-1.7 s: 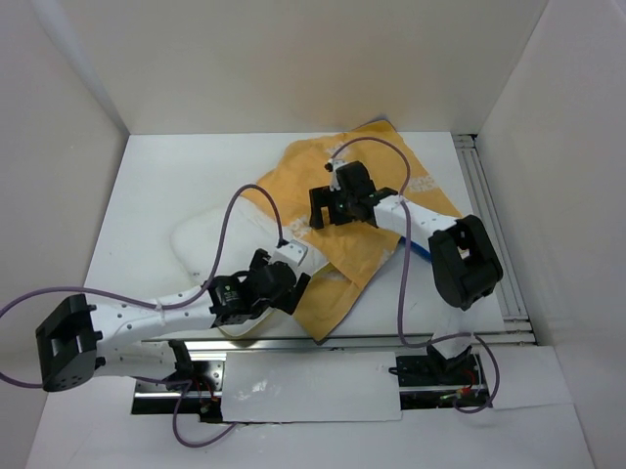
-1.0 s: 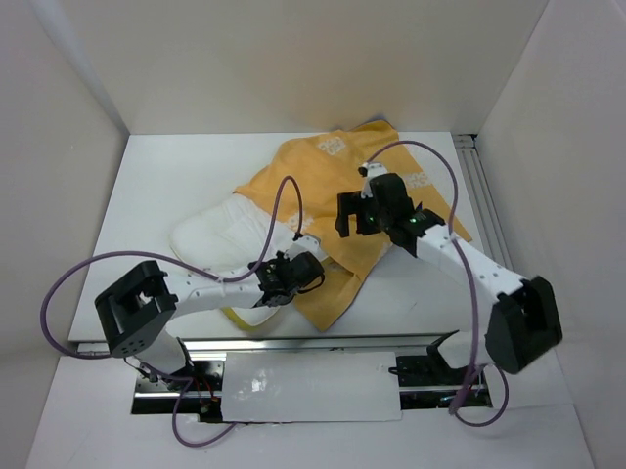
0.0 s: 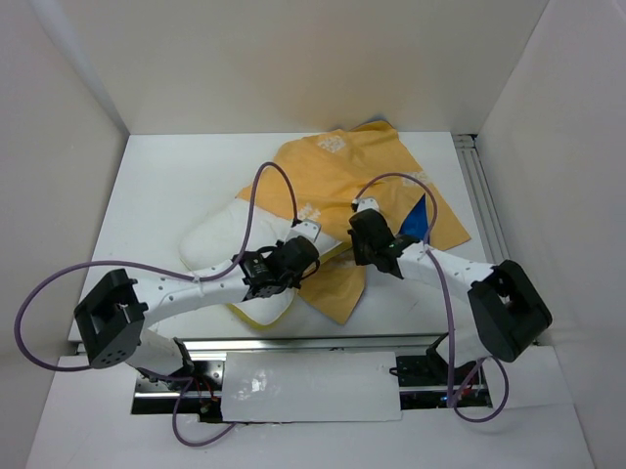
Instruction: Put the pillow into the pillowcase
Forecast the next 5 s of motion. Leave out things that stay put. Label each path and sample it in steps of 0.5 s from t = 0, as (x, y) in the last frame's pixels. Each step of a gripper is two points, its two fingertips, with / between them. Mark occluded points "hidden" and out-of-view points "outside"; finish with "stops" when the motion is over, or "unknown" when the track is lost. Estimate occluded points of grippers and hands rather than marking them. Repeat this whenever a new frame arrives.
white pillow with yellow edge: (292, 230) (330, 214) (353, 216) (357, 230) (357, 230) (357, 230) (356, 227) (346, 218) (339, 208) (337, 210) (333, 235)
orange and blue cartoon pillowcase: (350, 207) (372, 199) (393, 209) (385, 227) (385, 227) (385, 227) (385, 226) (376, 226) (362, 215) (363, 212) (361, 230)
robot's left gripper: (294, 269)/(294, 269) (319, 214)/(319, 214) (330, 212)/(330, 212) (287, 260)/(312, 263) (234, 262)/(265, 252) (238, 237)/(266, 226) (262, 230)/(262, 230) (272, 207)/(272, 207) (277, 189)/(277, 189) (265, 197)/(285, 193) (230, 248)/(261, 242)
robot's right gripper: (360, 252)/(360, 252) (330, 224)/(330, 224) (328, 231)/(328, 231) (330, 254)/(352, 228) (315, 221)/(346, 207) (286, 191)/(313, 178) (309, 184)/(309, 184) (287, 168)/(287, 168) (270, 166)/(270, 166) (277, 169)/(277, 169) (262, 201)/(263, 201)

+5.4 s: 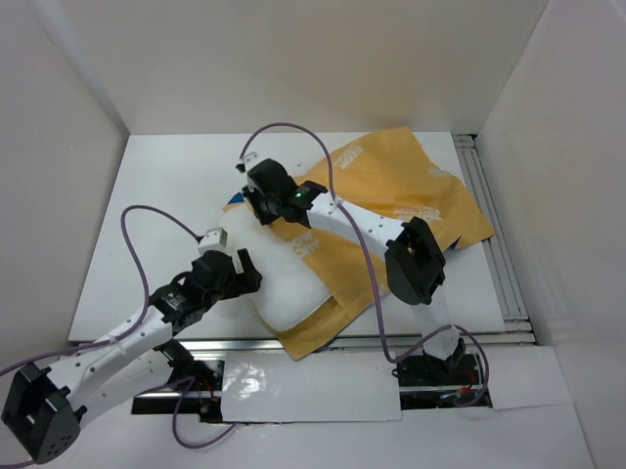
white pillow with yellow edge: (328, 236) (328, 236) (330, 223) (324, 223) (316, 218) (312, 216) (312, 215) (313, 209) (317, 196) (325, 190) (333, 202)
orange and blue cartoon pillowcase: (359, 231) (359, 231) (364, 223) (355, 216) (341, 207) (335, 202) (335, 202) (335, 201) (335, 194) (340, 191) (337, 209)
robot's left gripper: (231, 281)/(259, 275) (258, 278)/(262, 278) (264, 260)/(264, 260) (258, 262)/(263, 261) (239, 270)/(269, 272) (281, 286)/(307, 306) (292, 285)/(292, 285) (293, 283)/(293, 283) (307, 223)/(307, 223) (310, 197)/(310, 197) (277, 260)/(294, 258)
robot's right gripper: (256, 215)/(260, 213) (272, 234)/(299, 217) (340, 229)/(372, 221) (333, 227)/(361, 223) (339, 209)/(369, 207) (355, 261)/(384, 257) (339, 276)/(368, 265) (352, 244)/(352, 244) (325, 221)/(325, 221) (320, 217)/(320, 217) (319, 241)/(343, 224)

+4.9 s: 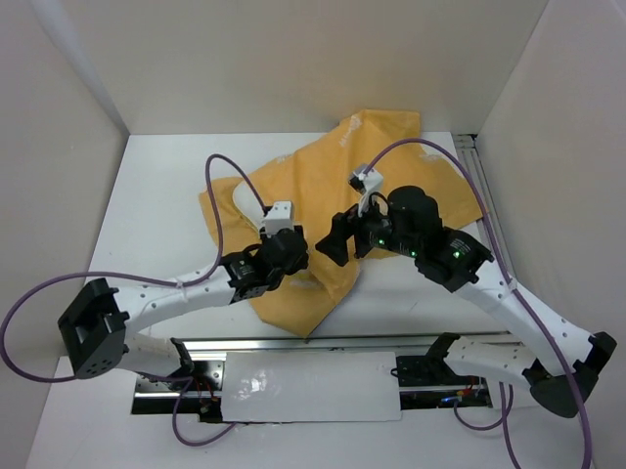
white pillow with yellow edge: (333, 202) (333, 202) (333, 202) (333, 202) (344, 195) (352, 190) hidden hidden hidden (366, 190) (357, 197)
orange and blue cartoon pillowcase: (337, 209) (337, 211) (337, 211) (337, 211) (350, 204) (366, 201) (370, 205) (369, 206) (368, 203) (363, 203) (352, 210)
robot's left gripper: (287, 248)/(304, 248) (239, 270)/(256, 262) (235, 234)/(248, 222) (257, 220)/(260, 217) (280, 205)/(282, 204) (302, 197)/(305, 196) (271, 209)/(279, 206) (247, 245)/(256, 242) (259, 242)/(267, 240) (296, 225)/(305, 224) (291, 223)/(314, 217)
robot's right gripper: (316, 243)/(338, 226) (304, 232)/(330, 217) (260, 200)/(281, 185) (270, 196)/(270, 196) (271, 185)/(272, 185) (266, 174)/(267, 174) (291, 183)/(307, 176) (312, 224)/(337, 205) (332, 210)/(334, 210) (328, 182)/(329, 181) (323, 190)/(325, 189)

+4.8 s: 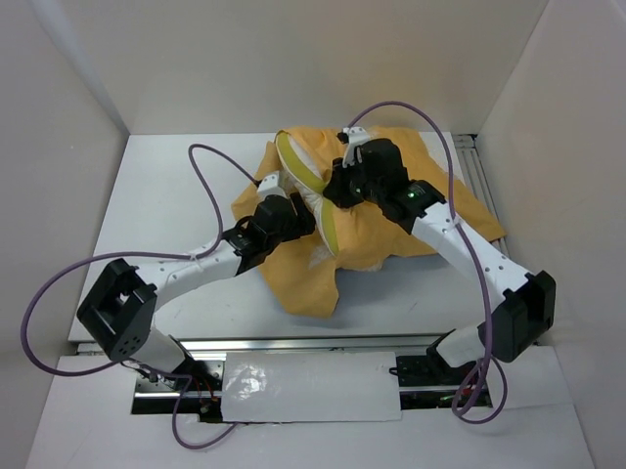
white pillow with yellow edge: (360, 197) (352, 194) (353, 191) (352, 192) (327, 205) (308, 208) (317, 204) stops
orange and blue cartoon pillowcase: (357, 210) (345, 209) (343, 204) (336, 208) (318, 221) (306, 224) (302, 231) stops
robot's left gripper: (294, 222)/(314, 218) (288, 219)/(315, 211) (293, 200)/(308, 193) (258, 206)/(258, 206) (247, 226)/(247, 226) (228, 233)/(228, 233) (222, 217)/(226, 216) (252, 260)/(266, 260) (260, 271)/(282, 272) (275, 274)/(279, 274) (270, 252)/(270, 252)
robot's right gripper: (324, 192)/(326, 191) (316, 188)/(318, 188) (317, 181)/(319, 180) (337, 180)/(339, 180) (300, 215)/(302, 214) (282, 227)/(283, 226) (279, 243)/(281, 242) stops

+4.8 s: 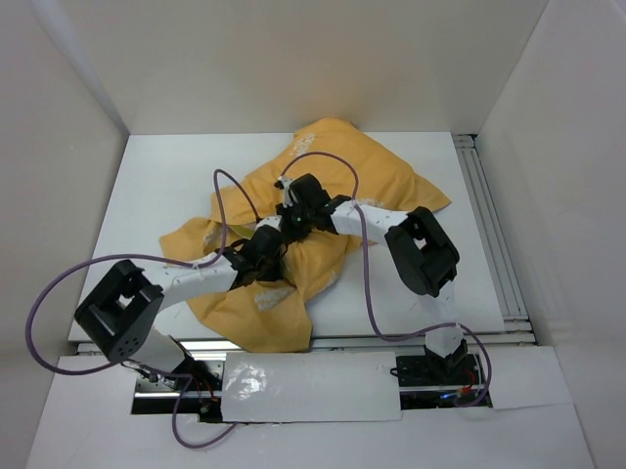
robot's left gripper: (278, 271)/(278, 271) (254, 243)/(254, 243) (283, 248)/(283, 248) (252, 257)/(283, 261) (227, 269)/(255, 262) (247, 260)/(247, 260) (240, 254)/(251, 251) (242, 254)/(264, 246) (253, 258)/(267, 253) (238, 227)/(238, 227) (209, 218)/(241, 209)
robot's right gripper: (277, 242)/(278, 242) (279, 241)/(281, 240) (276, 245)/(278, 244) (283, 256)/(299, 244) (287, 253)/(304, 237) (301, 273)/(318, 258) (306, 276)/(323, 263) (306, 276)/(323, 262) (306, 275)/(323, 262) (309, 271)/(327, 259) (306, 265)/(328, 253)

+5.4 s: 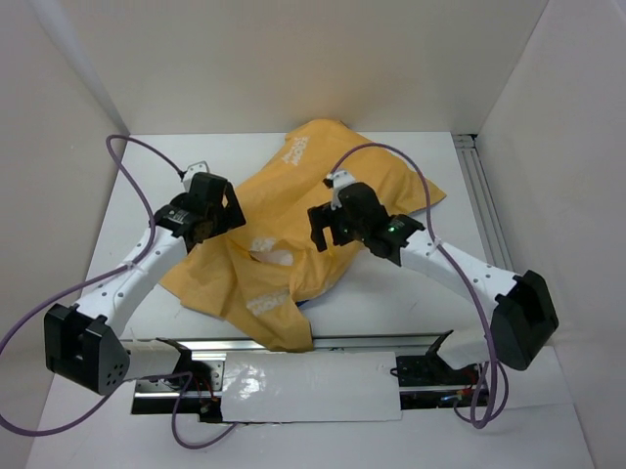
orange and blue cartoon pillowcase: (297, 227) (307, 209) (316, 192) (319, 187) (319, 187) (319, 186) (318, 186) (315, 186) (322, 175) (373, 151) (400, 140)
robot's left gripper: (205, 229)/(237, 218) (233, 246)/(262, 239) (252, 176)/(279, 174) (191, 204)/(221, 193) (202, 280)/(229, 265) (220, 260)/(220, 260) (208, 251)/(208, 251) (202, 244)/(202, 244) (195, 232)/(195, 232) (181, 175)/(181, 175) (184, 149)/(184, 149)
robot's right gripper: (313, 236)/(342, 223) (343, 179)/(373, 178) (344, 194)/(372, 193) (400, 187)/(428, 199) (436, 215)/(456, 237) (449, 229)/(466, 254) (452, 235)/(468, 262) (436, 234)/(436, 234) (464, 179)/(464, 179) (541, 5)/(541, 5) outside

